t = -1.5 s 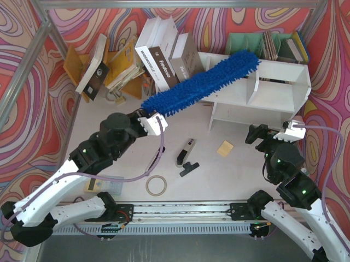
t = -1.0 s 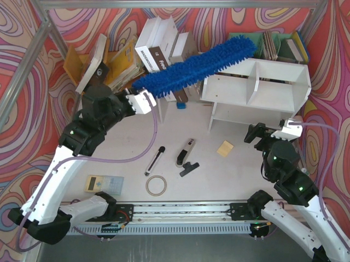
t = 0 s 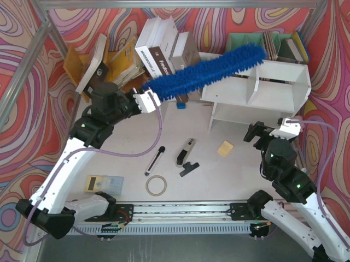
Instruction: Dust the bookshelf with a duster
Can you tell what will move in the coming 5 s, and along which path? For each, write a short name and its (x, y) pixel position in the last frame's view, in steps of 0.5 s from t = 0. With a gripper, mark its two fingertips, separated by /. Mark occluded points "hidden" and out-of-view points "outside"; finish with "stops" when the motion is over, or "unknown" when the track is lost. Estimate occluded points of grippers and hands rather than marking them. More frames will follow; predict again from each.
blue fluffy duster: (197, 75) (196, 85) (196, 95) (195, 75) (197, 97) (185, 73) (178, 52) (189, 57) (190, 54) (174, 48) (178, 53)
grey book: (188, 66) (188, 66) (188, 66) (188, 66) (188, 66) (188, 66) (188, 66) (191, 66) (196, 67) stops
robot's left gripper: (141, 92)/(143, 98) (138, 93)/(141, 99) (146, 113)/(149, 119) (137, 91)/(141, 97) (147, 119)/(150, 125) (139, 99)/(143, 104) (129, 94)/(135, 98) (142, 98)/(147, 102) (143, 96)/(148, 101) (133, 90)/(139, 94) (139, 98)/(144, 102)

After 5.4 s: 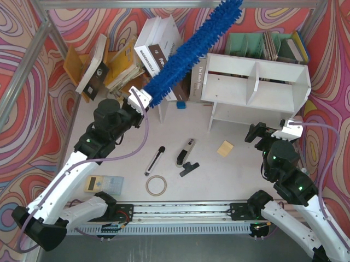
blue fluffy duster: (188, 57) (186, 58) (182, 55) (158, 49) (152, 47) (161, 47) (163, 47) (154, 45) (201, 50) (246, 67) (212, 67)
robot's left gripper: (143, 103)/(148, 107) (135, 95)/(141, 99) (142, 107)/(146, 111) (126, 84)/(133, 87) (142, 98)/(149, 100) (142, 101)/(150, 101) (153, 105)/(160, 106) (135, 101)/(143, 101) (177, 105)/(184, 108) (211, 128)/(218, 131) (194, 126)/(200, 127)

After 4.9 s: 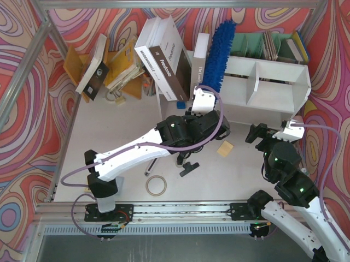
blue fluffy duster: (215, 69) (193, 57) (198, 53) (221, 62) (211, 66) (211, 67) (209, 64) (209, 63) (216, 68) (230, 72) (258, 79)
grey book: (199, 68) (192, 67) (188, 66) stops
robot's left gripper: (196, 126)/(202, 127) (175, 116)/(182, 116) (186, 110)/(193, 111) (199, 123)/(206, 125) (192, 125)/(198, 125) (204, 125)/(211, 126) (208, 131)/(214, 132) (187, 121)/(194, 121) (199, 125)/(205, 127) (209, 127)/(215, 128) (222, 137)/(228, 141)

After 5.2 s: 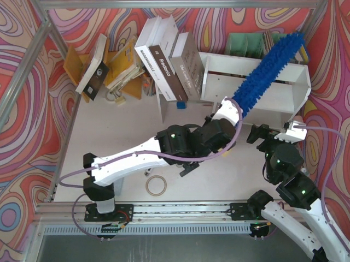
blue fluffy duster: (262, 79) (263, 56) (275, 77) (279, 91) (276, 89) (258, 70) (255, 66) (270, 83) (262, 79) (250, 72) (230, 88)
robot's left gripper: (214, 132)/(219, 136) (212, 110)/(217, 114) (220, 117)/(225, 122) (222, 125)/(225, 131) (214, 130)/(218, 136) (202, 114)/(206, 119) (206, 109)/(211, 113) (215, 116)/(219, 121) (218, 129)/(221, 135) (201, 123)/(206, 128) (192, 146)/(199, 149)

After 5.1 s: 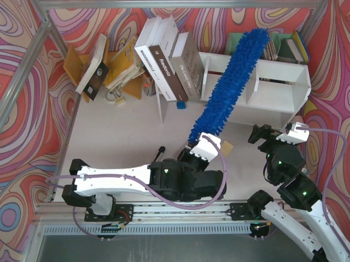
blue fluffy duster: (227, 90) (218, 108) (211, 112) (207, 117) (216, 117) (228, 118) (229, 117) (230, 116) (234, 110) stops
robot's left gripper: (191, 149)/(198, 152) (189, 164)/(195, 166) (190, 169)/(196, 171) (187, 171)/(193, 173) (200, 170)/(206, 172) (192, 168)/(198, 170) (200, 167)/(206, 170) (206, 168)/(212, 170) (209, 160)/(216, 163) (204, 167)/(209, 170) (207, 163)/(213, 166)

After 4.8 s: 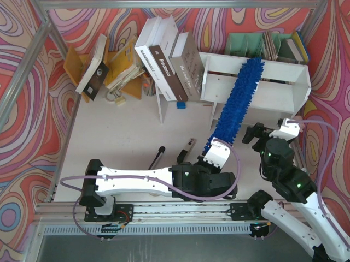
blue fluffy duster: (234, 111) (236, 108) (236, 108) (237, 108) (226, 109) (222, 111) (222, 111) (210, 107) (211, 113) (222, 122) (226, 124)
robot's left gripper: (205, 166)/(211, 169) (207, 165)/(213, 167) (208, 165)/(214, 168) (208, 167)/(214, 170) (200, 165)/(206, 167) (192, 167)/(198, 169) (205, 170)/(211, 173) (188, 168)/(194, 169) (190, 173)/(196, 175) (195, 177)/(201, 179) (202, 177)/(207, 180)
robot's right gripper: (250, 127)/(268, 133) (257, 124)/(277, 129) (257, 126)/(277, 131) (253, 125)/(272, 132) (255, 126)/(275, 132) stops

